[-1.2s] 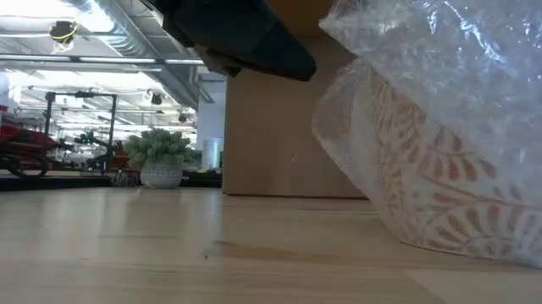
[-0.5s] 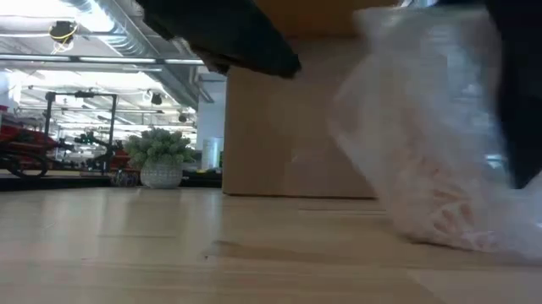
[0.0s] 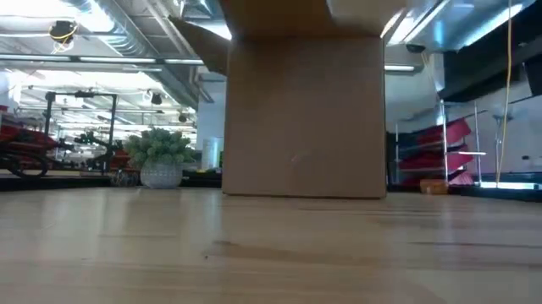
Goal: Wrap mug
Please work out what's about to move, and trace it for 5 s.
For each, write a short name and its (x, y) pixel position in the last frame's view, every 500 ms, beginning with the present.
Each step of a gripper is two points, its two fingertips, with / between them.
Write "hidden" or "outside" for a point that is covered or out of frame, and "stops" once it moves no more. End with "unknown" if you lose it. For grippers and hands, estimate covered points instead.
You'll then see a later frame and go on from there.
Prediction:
brown cardboard box: (304, 106) (304, 106) (304, 106) (290, 104) stops
left gripper: outside outside outside outside (235, 1)/(227, 3) (237, 0)/(229, 3) (237, 0)/(229, 3) (231, 1)/(223, 5) (199, 1)/(188, 11) (154, 0)/(124, 39) (159, 52)/(120, 76)
right gripper: outside outside outside outside outside (366, 19)/(360, 8) (365, 11)/(360, 3) outside outside (404, 5)/(421, 32) (409, 45)/(440, 71)

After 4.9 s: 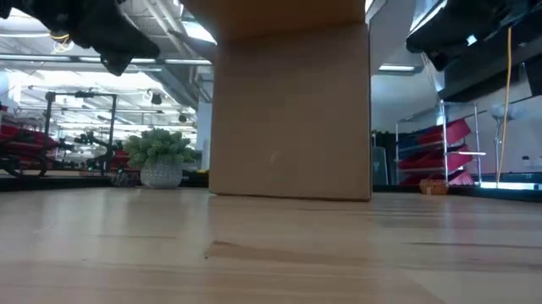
left gripper: (158, 51)/(117, 73) (161, 56)/(134, 92) (163, 73)/(137, 114) (166, 76)/(140, 116) (166, 71)/(138, 113) (153, 62)/(124, 107) (142, 64)/(112, 107) (143, 68)/(111, 109) (144, 71)/(110, 111) stops
right gripper: (407, 45)/(440, 69) (420, 46)/(444, 80) (442, 67)/(456, 103) (444, 60)/(453, 102) (445, 55)/(452, 101) stops

